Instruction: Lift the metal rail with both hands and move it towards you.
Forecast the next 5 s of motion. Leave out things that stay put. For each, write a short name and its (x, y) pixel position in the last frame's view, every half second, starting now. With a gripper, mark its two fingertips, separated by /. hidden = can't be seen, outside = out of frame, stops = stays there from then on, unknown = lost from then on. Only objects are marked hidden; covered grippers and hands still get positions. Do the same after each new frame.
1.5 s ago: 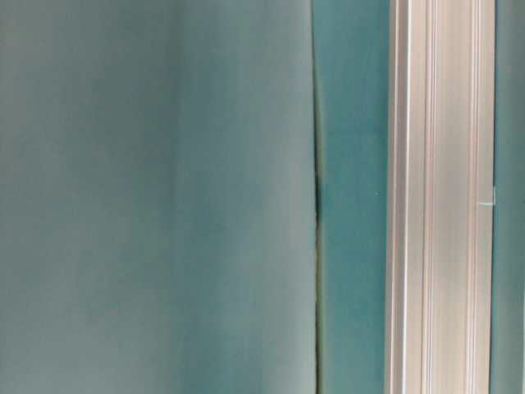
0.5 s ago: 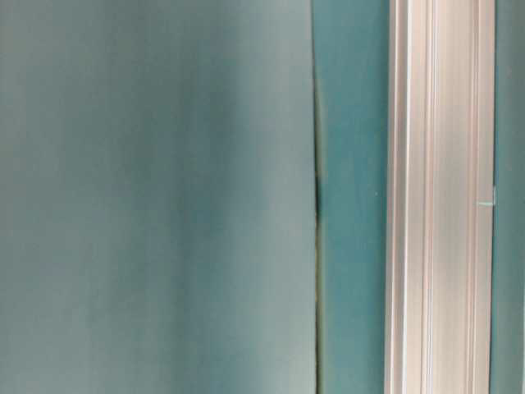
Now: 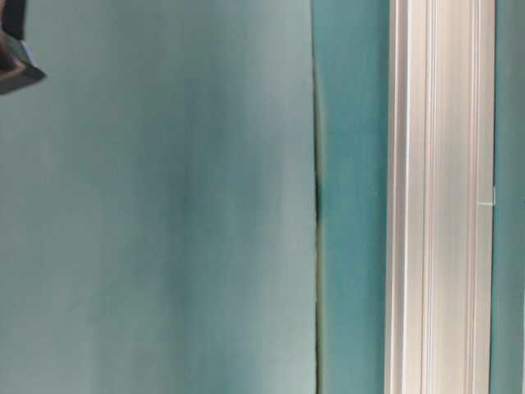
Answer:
silver metal rail: (441, 199) (441, 199) (441, 199) (441, 199) (441, 199) (441, 199) (441, 199) (442, 199) (442, 198) (330, 197) (201, 196)

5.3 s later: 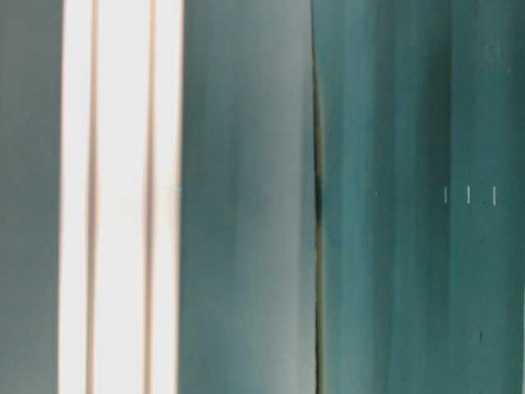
silver metal rail: (120, 193) hidden hidden hidden hidden (15, 179) (209, 184) (327, 197) (393, 199) (437, 202) (456, 201)

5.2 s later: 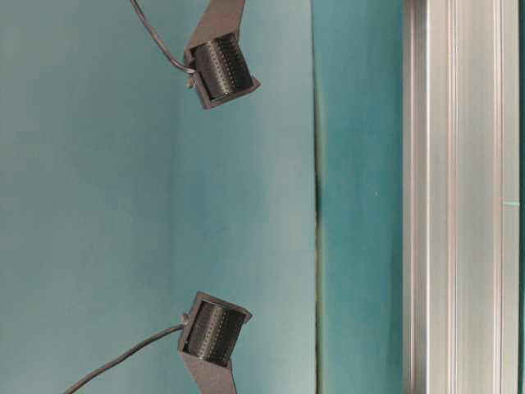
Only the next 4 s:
right gripper: outside outside outside outside outside outside outside (386, 4)/(364, 19) (238, 5)/(235, 24)

